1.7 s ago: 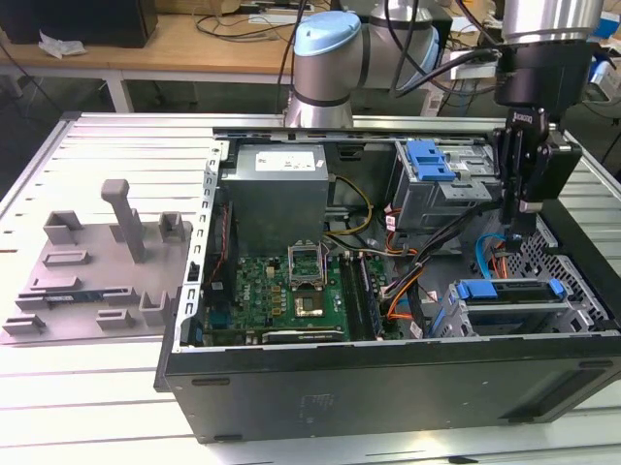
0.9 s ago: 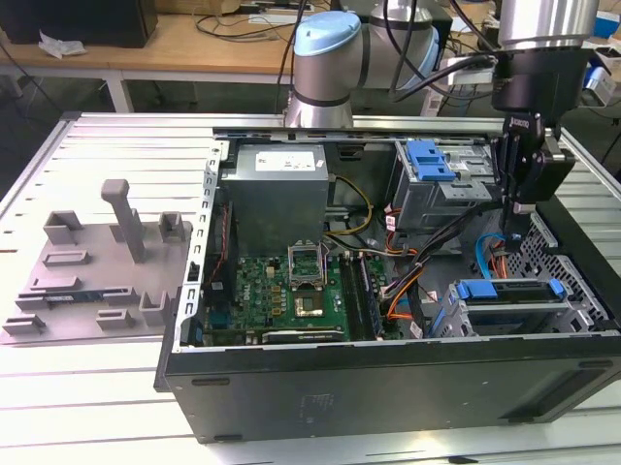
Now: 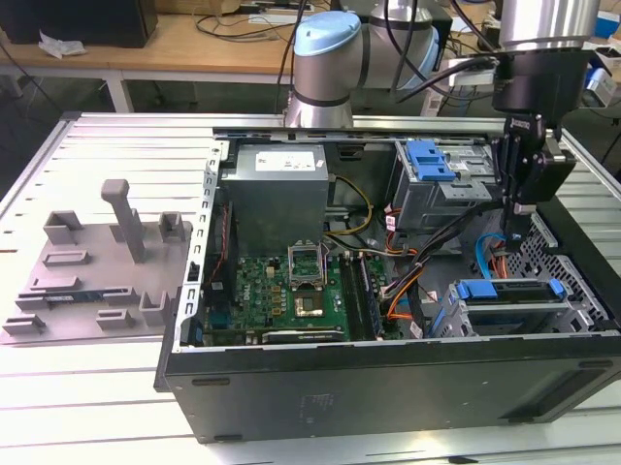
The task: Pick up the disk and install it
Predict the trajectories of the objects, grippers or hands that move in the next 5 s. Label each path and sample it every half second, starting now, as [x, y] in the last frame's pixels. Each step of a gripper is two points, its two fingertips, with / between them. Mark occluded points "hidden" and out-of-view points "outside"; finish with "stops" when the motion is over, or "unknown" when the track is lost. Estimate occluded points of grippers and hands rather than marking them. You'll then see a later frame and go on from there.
power cable with red and orange wires: [502, 259] [503, 259] [505, 259] [505, 259] [508, 259] [511, 259] [515, 260] [518, 262] stops
gripper: [515, 230]/[518, 232] [522, 234]/[525, 237] [524, 234]/[527, 237] [523, 231]/[525, 234] [525, 232]/[528, 236] [533, 243]/[536, 247] [536, 250]/[539, 254] [537, 252]/[540, 257] [541, 262]/[544, 267] [533, 257]/[536, 262] [534, 257]/[536, 262]

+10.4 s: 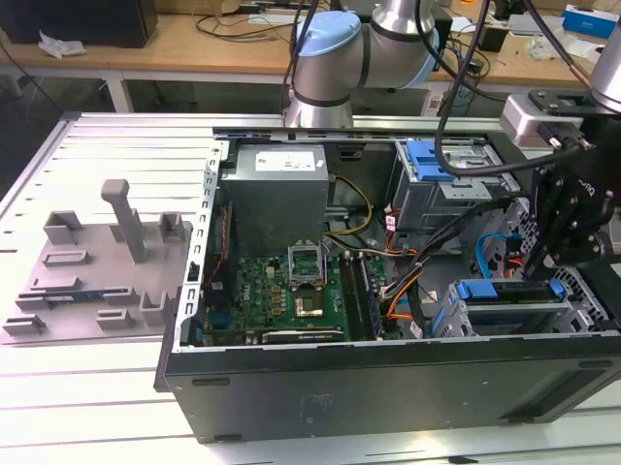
gripper: [537, 269]/[540, 274] [536, 270]/[539, 275] [535, 271]/[538, 276] [534, 273]/[536, 278] [532, 275]/[535, 280] [532, 276]/[535, 281] [530, 277]/[533, 283] [529, 257]/[544, 286] [538, 228]/[565, 274] [548, 210]/[577, 254] [549, 216]/[572, 251]

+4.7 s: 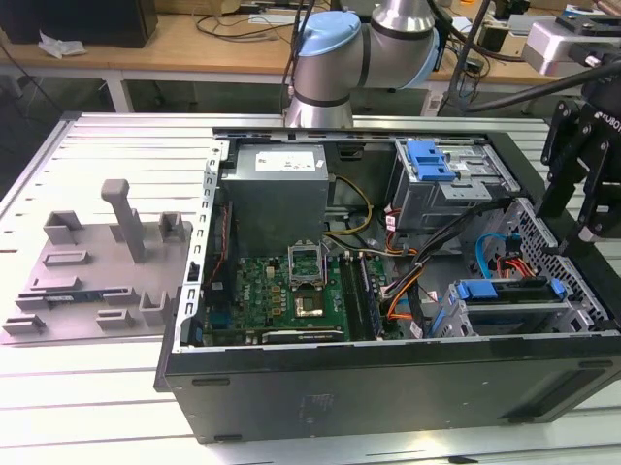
gripper: [549, 216]/[572, 251] [549, 216]/[572, 251] [549, 216]/[572, 251] [549, 216]/[572, 251] [549, 216]/[573, 251] [547, 216]/[573, 246] [537, 208]/[563, 234] [528, 205]/[553, 228] [526, 213]/[540, 225] [520, 220]/[533, 232] [516, 224]/[528, 235]

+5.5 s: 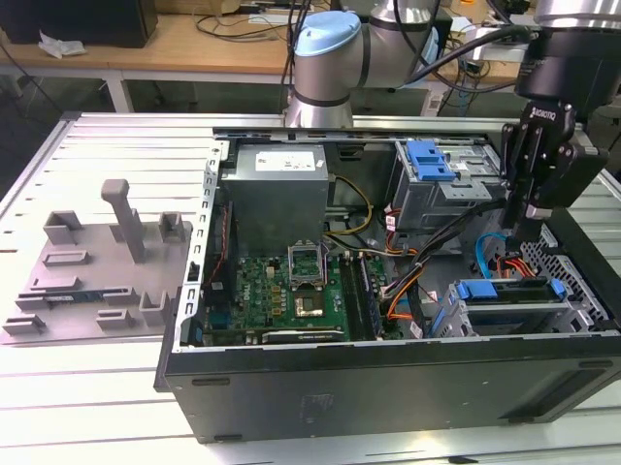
gripper: [513, 227]/[525, 238] [512, 229]/[524, 239] [511, 230]/[522, 241] [509, 233]/[521, 244] [508, 235]/[519, 246] [510, 238]/[515, 243] [510, 240]/[513, 242] [512, 246]/[515, 248] stops

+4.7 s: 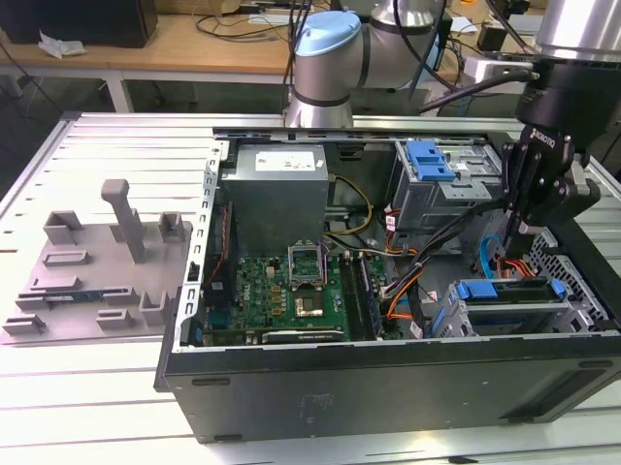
gripper: [514, 246]/[517, 249] [510, 251]/[513, 254] [511, 256]/[513, 260] [512, 253]/[514, 257] [513, 256]/[516, 260] [516, 260]/[518, 265] stops

